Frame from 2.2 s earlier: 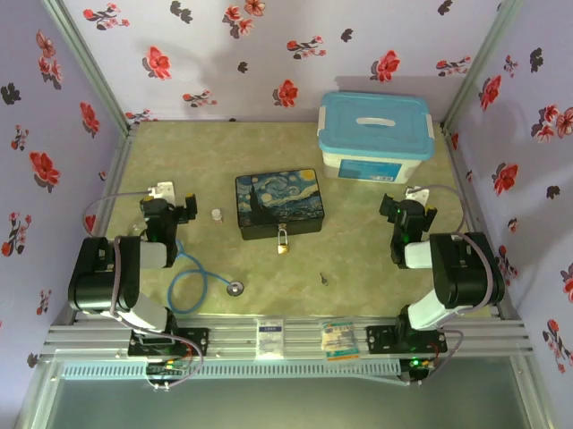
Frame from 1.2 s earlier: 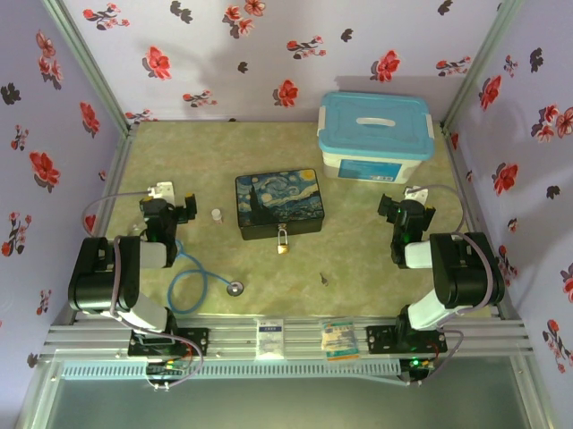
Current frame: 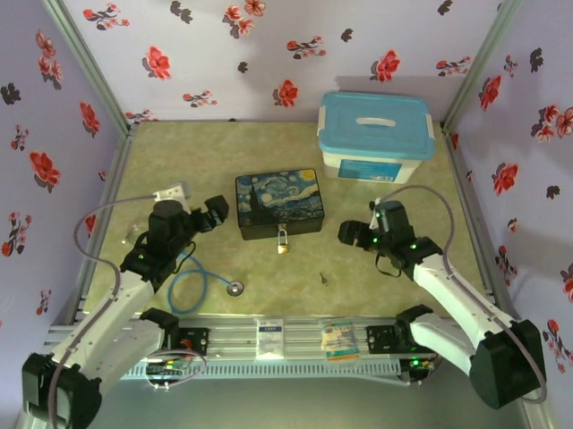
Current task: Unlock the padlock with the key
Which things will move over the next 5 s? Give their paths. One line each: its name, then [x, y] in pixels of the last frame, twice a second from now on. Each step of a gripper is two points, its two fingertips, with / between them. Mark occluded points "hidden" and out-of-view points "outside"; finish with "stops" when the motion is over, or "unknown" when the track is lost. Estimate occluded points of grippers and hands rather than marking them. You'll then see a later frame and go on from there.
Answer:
small metal key: [323, 279] hidden hidden hidden hidden hidden [307, 258] [300, 258] [296, 251] [293, 242] [288, 235]
robot's left gripper: [193, 207]/[220, 198] [237, 226]/[264, 220] [242, 238]/[269, 232] [242, 242]/[268, 235] [243, 242]/[269, 234] [247, 241]/[273, 234] [287, 241]/[304, 244] [295, 242]/[302, 244] [298, 239]/[298, 240] [288, 226]/[288, 226] [284, 222]/[284, 222]
robot's right gripper: [344, 230]/[366, 235] [327, 274]/[343, 274] [318, 278]/[332, 276] [319, 281]/[330, 278] [322, 283]/[330, 280] [323, 280]/[323, 280] [307, 260]/[308, 260] [299, 256]/[300, 256] [296, 259]/[308, 252] [293, 235]/[297, 232] [293, 231]/[292, 229]

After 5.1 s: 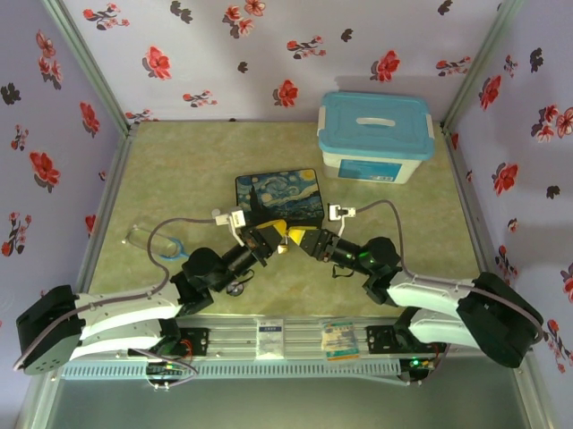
small metal key: [287, 233] [286, 233] [286, 233] [304, 238] [317, 244] [321, 252] [323, 255] stops
robot's left gripper: [285, 222]/[285, 222] [285, 222]/[285, 222] [286, 222]/[286, 222] [263, 222]/[282, 221] [260, 242]/[286, 241] [275, 240]/[300, 240] [278, 244]/[298, 243] [280, 245]/[292, 245] [281, 248]/[288, 248] [284, 247]/[292, 247] [289, 245]/[291, 245]
robot's right gripper: [292, 231]/[291, 230] [290, 232]/[289, 231] [289, 232]/[289, 232] [305, 233]/[305, 233] [325, 246]/[326, 246] [327, 252]/[328, 252] [329, 254]/[329, 254] stops

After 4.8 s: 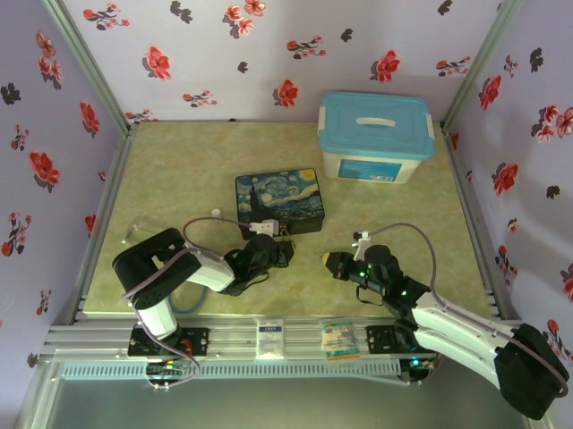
small metal key: [321, 256] [313, 258] [304, 255] [300, 250] [299, 250] [300, 251] [300, 248] [299, 244] [298, 240] [299, 237] [298, 234]
brass padlock: [288, 240] [286, 241] [286, 241] [286, 240] [285, 239] [285, 237] [286, 236] [285, 234] [284, 231] stops
robot's left gripper: [289, 246]/[292, 245] [286, 247]/[288, 246] [288, 247]/[289, 246] [289, 244]/[290, 243] [288, 244]/[289, 243] [288, 242]/[289, 241] [289, 241]/[290, 240] [289, 239]/[291, 238] [289, 235]/[290, 234] stops
robot's right gripper: [326, 256]/[326, 256] [320, 264]/[321, 264] [306, 255]/[306, 256] [306, 252]/[306, 253] [303, 249]/[303, 249] [304, 251]/[304, 251] [304, 247]/[304, 247] [303, 244]/[303, 244] [304, 239]/[304, 239] [305, 237]/[305, 237] [301, 231]/[301, 231]

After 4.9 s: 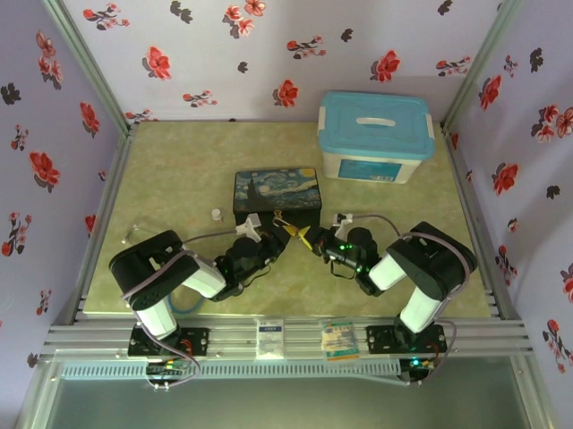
small metal key: [298, 233] [300, 239] [302, 245] [303, 248] [303, 248] [299, 250] [295, 251] [293, 251] [290, 251] [289, 250] hidden
brass padlock: [286, 227] [289, 231] [291, 236] [292, 239] [292, 239] [288, 240] [285, 241] stops
Starry Night tin box: [278, 198] [279, 200] [280, 202] [280, 203] [280, 203] [277, 203] [275, 205] stops
robot's left gripper: [291, 231]/[292, 230] [292, 236]/[293, 235] [295, 243]/[296, 242] [296, 244]/[297, 242] [295, 244]/[296, 243] [294, 247]/[296, 245] [281, 254]/[285, 250] [278, 254]/[281, 251] [279, 253]/[285, 247] [269, 243]/[282, 237] [272, 245]/[287, 240]
robot's right gripper: [301, 232]/[301, 232] [301, 238]/[301, 238] [304, 245]/[304, 245] [305, 247]/[306, 247] [304, 246]/[304, 247] [297, 248]/[297, 248] [296, 249]/[296, 249] [297, 246]/[297, 246] [302, 249]/[308, 253] [303, 240]/[311, 243] [304, 232]/[311, 235]

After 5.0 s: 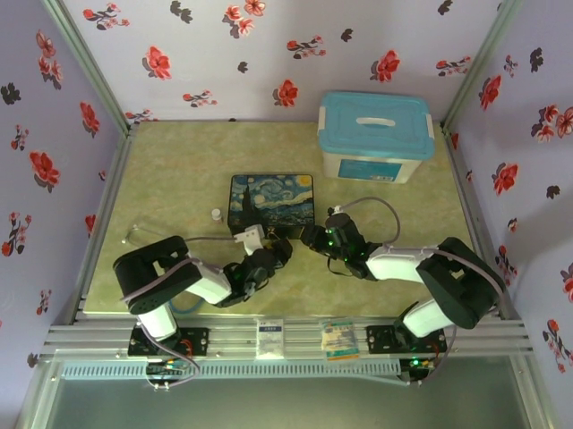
robot's left gripper: [272, 245]/[287, 240] [285, 242]/[292, 239] [290, 241]/[292, 240] [291, 243]/[293, 242] [294, 242]/[295, 241] [295, 240]/[296, 239] [296, 238]/[297, 237] [294, 241]/[296, 239] [286, 250]/[289, 247] [281, 253]/[288, 248] [274, 252]/[279, 249]
robot's right gripper: [304, 232]/[311, 235] [306, 229]/[313, 233] [308, 239]/[313, 242] [308, 244]/[314, 253] [305, 240]/[307, 248] [304, 240]/[305, 246] [303, 236]/[303, 238] [302, 239]/[302, 240] stops

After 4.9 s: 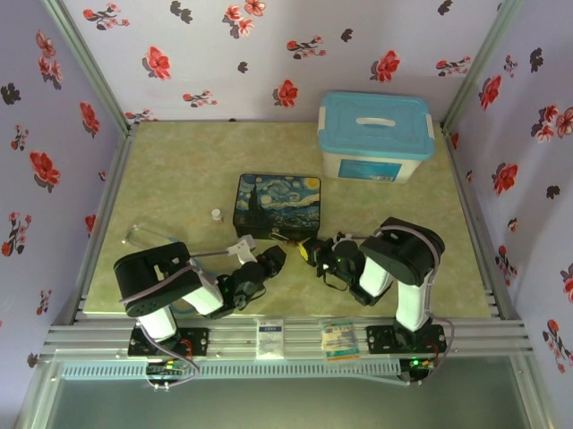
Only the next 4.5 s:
Starry Night tin box: [277, 207] [277, 207] [277, 207] [276, 204] [275, 201] [271, 202] [262, 207] [258, 211] stops
robot's left gripper: [275, 252]/[282, 247] [280, 247]/[290, 241] [286, 243]/[292, 238] [289, 241]/[290, 240] [281, 242]/[283, 241] [278, 240]/[280, 239] [274, 245]/[276, 244] [265, 251]/[269, 249] [258, 258]/[266, 255] [263, 250]/[269, 250]

